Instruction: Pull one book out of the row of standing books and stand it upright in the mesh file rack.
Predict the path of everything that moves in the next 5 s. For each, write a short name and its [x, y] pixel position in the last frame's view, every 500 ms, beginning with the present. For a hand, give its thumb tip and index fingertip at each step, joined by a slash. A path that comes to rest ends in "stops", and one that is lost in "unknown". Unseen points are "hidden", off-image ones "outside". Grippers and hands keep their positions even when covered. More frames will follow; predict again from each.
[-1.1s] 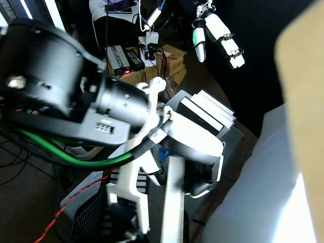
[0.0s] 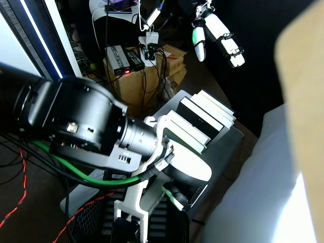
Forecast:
beige paperback book: [152, 198] [152, 205] [153, 210] [141, 202] [140, 194] [153, 193] [156, 192] stops
left robot hand: [180, 209]/[184, 207] [179, 211]/[183, 208] [162, 204]/[176, 210] [153, 205]/[194, 207] [155, 204]/[209, 205] [154, 195]/[210, 205] [163, 136]/[214, 141] [157, 109]/[207, 122] [134, 92]/[182, 110] [131, 90]/[179, 110] [129, 92]/[180, 106]
right robot hand: [201, 61]/[234, 66] [201, 61]/[234, 67] [201, 62]/[233, 67] [200, 62]/[233, 67] [200, 62]/[233, 67] [200, 62]/[233, 67] [202, 62]/[236, 67] [192, 65]/[225, 74] [180, 65]/[212, 78] [175, 64]/[210, 79] [177, 66]/[209, 80]

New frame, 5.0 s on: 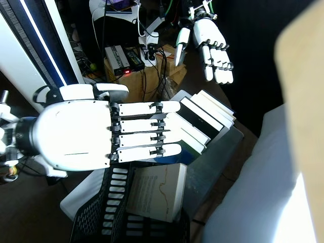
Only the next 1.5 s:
right robot hand: [177, 66]/[209, 80] [173, 70]/[206, 86] [173, 69]/[205, 88] [175, 69]/[208, 84]

